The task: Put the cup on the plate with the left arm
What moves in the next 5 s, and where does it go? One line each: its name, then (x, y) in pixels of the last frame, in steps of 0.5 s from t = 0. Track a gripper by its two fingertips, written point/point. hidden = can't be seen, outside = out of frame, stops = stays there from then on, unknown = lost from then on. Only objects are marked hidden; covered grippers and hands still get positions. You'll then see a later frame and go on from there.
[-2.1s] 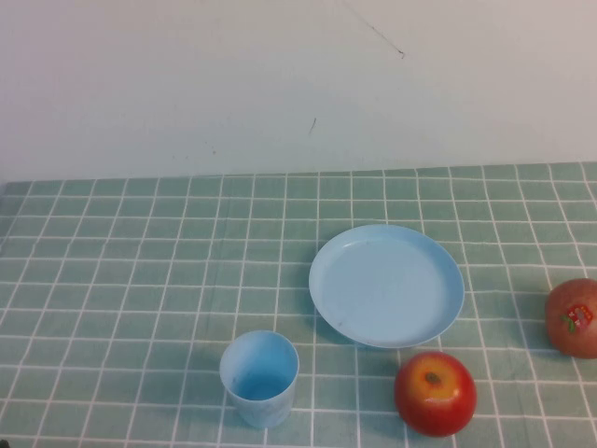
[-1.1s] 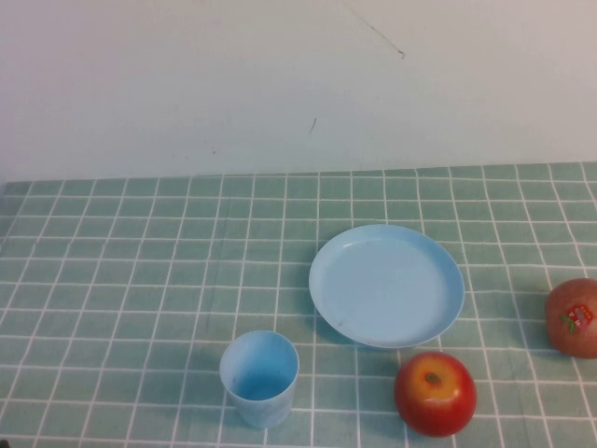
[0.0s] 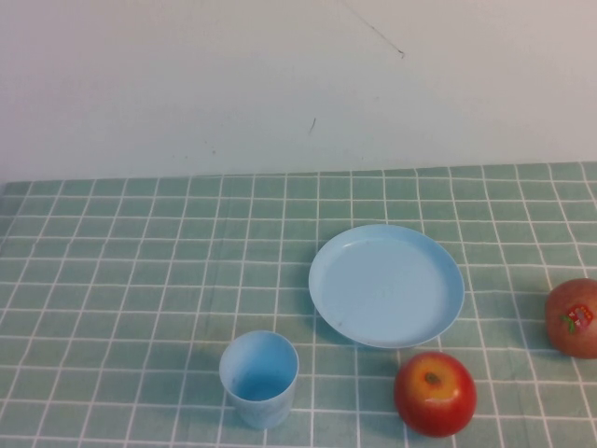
light blue cup: (259, 379) (259, 379) (259, 379) (259, 379) (259, 379) (262, 380) (266, 382) (291, 305) (336, 222) (363, 240) (370, 251)
robot's left gripper: outside outside (48, 362)/(49, 362) (122, 335)/(160, 333) (170, 326)/(207, 330) (195, 335)/(231, 334) (241, 360)/(271, 365) (266, 327)/(269, 328) (320, 202)/(323, 202) (350, 233)/(352, 233) (351, 258)/(357, 260)

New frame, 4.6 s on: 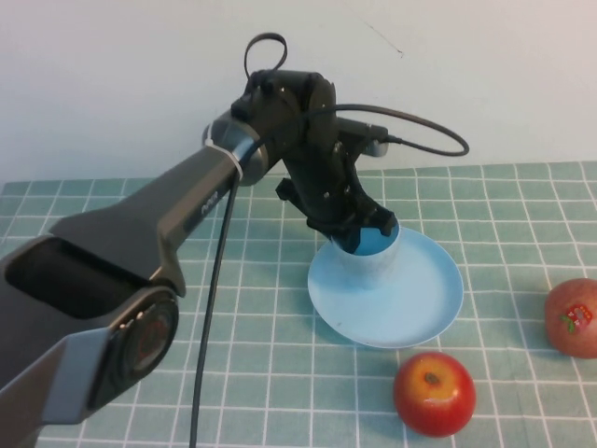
light blue cup: (367, 248) (371, 251) (376, 254) stops
robot's left gripper: (349, 244)/(351, 245) (346, 260)/(360, 265) (370, 189)/(394, 194) (370, 74)/(371, 74) (244, 68)/(245, 69) (113, 283)/(114, 283) (91, 386)/(92, 386) (64, 391)/(65, 391) outside outside outside

